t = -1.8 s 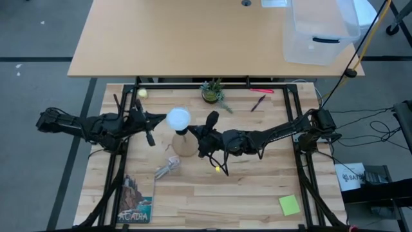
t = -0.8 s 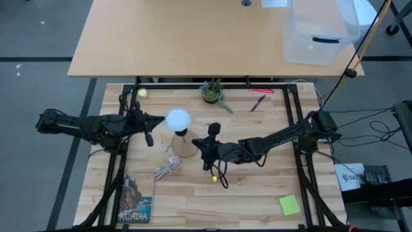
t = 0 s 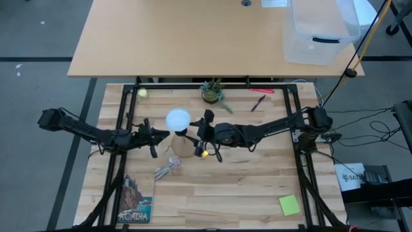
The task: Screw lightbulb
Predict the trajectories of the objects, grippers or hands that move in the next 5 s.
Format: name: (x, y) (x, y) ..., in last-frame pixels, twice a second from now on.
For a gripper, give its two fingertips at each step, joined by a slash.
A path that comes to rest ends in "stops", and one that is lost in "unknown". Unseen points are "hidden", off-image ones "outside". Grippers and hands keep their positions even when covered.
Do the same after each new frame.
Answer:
robot's left gripper: (169, 132)/(170, 133) (171, 130)/(173, 139) (177, 131)/(179, 141) (188, 133)/(189, 143) (193, 135)/(194, 138) (194, 135)/(194, 136) (194, 134)/(194, 135) (194, 134)/(194, 135) (194, 133)/(194, 134) (194, 134)/(194, 135) (195, 140)/(195, 141)
robot's right gripper: (183, 134)/(187, 124) (181, 131)/(185, 121) (182, 130)/(185, 120) (181, 129)/(185, 119) (181, 128)/(185, 118) (181, 127)/(184, 117) (180, 128)/(184, 119) (181, 132)/(185, 122) (180, 129)/(184, 117) (179, 127)/(183, 116) (179, 134)/(180, 122)

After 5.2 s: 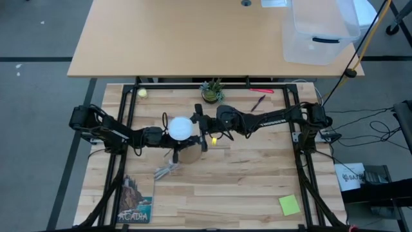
white globe lightbulb: (180, 128) (180, 128) (181, 130) (183, 131) (184, 132) (186, 128) (185, 123) (182, 113) (181, 110) (180, 111) (180, 115)
lamp with round wooden base: (187, 148) (187, 148) (188, 149) (188, 150) (189, 150) (188, 148) (188, 145) (186, 136) (185, 133) (185, 134) (185, 137)
robot's left gripper: (195, 142)/(195, 143) (195, 142)/(195, 143) (195, 145)/(195, 146) (196, 146)/(196, 147) (196, 144)/(196, 145) (196, 142)/(196, 143) (196, 138)/(196, 139) (194, 128)/(194, 129) (193, 125)/(193, 126) (193, 126)/(193, 126) (194, 130)/(195, 131)
robot's right gripper: (181, 137)/(179, 126) (181, 136)/(180, 127) (184, 141)/(181, 132) (186, 144)/(181, 135) (186, 146)/(180, 132) (189, 140)/(184, 126) (193, 134)/(191, 120) (188, 127)/(192, 113) (183, 124)/(189, 112) (176, 122)/(180, 112) (176, 124)/(177, 117)

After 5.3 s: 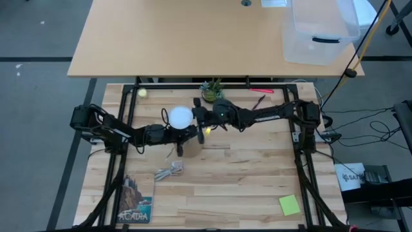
white globe lightbulb: (180, 117) (188, 125) (185, 123) (184, 117) (182, 110) (181, 110) (179, 111) (179, 115) (185, 122) stops
robot's left gripper: (195, 135)/(196, 136) (196, 143)/(196, 144) (196, 140)/(196, 141) (196, 133)/(196, 134) (194, 126)/(194, 127) (194, 126)/(194, 127) (195, 128)/(195, 129) (196, 135)/(196, 136) (196, 141)/(196, 142) (198, 140)/(198, 141) (199, 137)/(199, 138)
robot's right gripper: (178, 128)/(178, 121) (186, 135)/(182, 128) (188, 136)/(182, 124) (189, 130)/(187, 116) (183, 121)/(190, 109) (179, 121)/(185, 110) (177, 119)/(180, 112) (177, 126)/(177, 119) (184, 131)/(181, 123) (185, 133)/(180, 123) (179, 133)/(177, 121)

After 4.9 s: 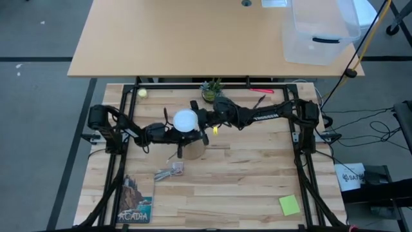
robot's left gripper: (199, 138)/(199, 139) (199, 137)/(199, 137) (199, 136)/(199, 137) (198, 132)/(199, 133) (198, 129)/(198, 130) (198, 129)/(198, 130) (199, 136)/(199, 137) (199, 141)/(199, 142) (199, 145)/(198, 146) stops
robot's right gripper: (181, 134)/(178, 122) (180, 129)/(180, 117) (190, 130)/(191, 118) (193, 129)/(199, 118) (181, 125)/(188, 115) (177, 122)/(181, 115) (175, 126)/(177, 119) (179, 131)/(178, 124) (184, 134)/(181, 127) (183, 132)/(180, 123) (190, 131)/(186, 119)

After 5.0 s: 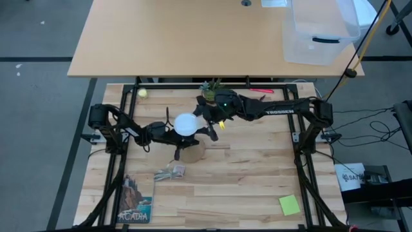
robot's left gripper: (198, 145)/(198, 146) (198, 144)/(198, 145) (199, 140)/(199, 141) (199, 135)/(199, 136) (198, 133)/(198, 134) (198, 133)/(198, 134) (198, 136)/(199, 137) (199, 139)/(199, 140) (199, 143)/(198, 144) (203, 146)/(202, 147) (203, 144)/(203, 145)
robot's right gripper: (190, 131)/(186, 119) (200, 129)/(199, 117) (200, 137)/(203, 125) (186, 134)/(192, 123) (182, 127)/(189, 116) (181, 125)/(186, 117) (180, 128)/(184, 120) (183, 131)/(183, 123) (187, 132)/(185, 124) (191, 136)/(187, 128) (191, 137)/(186, 125)

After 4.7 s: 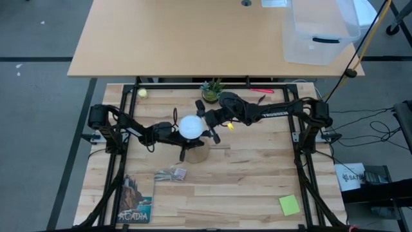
robot's right gripper: (190, 136)/(186, 126) (194, 136)/(189, 122) (200, 140)/(198, 126) (195, 141)/(200, 128) (187, 134)/(196, 123) (186, 129)/(191, 123) (185, 133)/(188, 126) (184, 135)/(185, 127) (187, 140)/(185, 132) (189, 142)/(186, 135) (191, 144)/(187, 132)

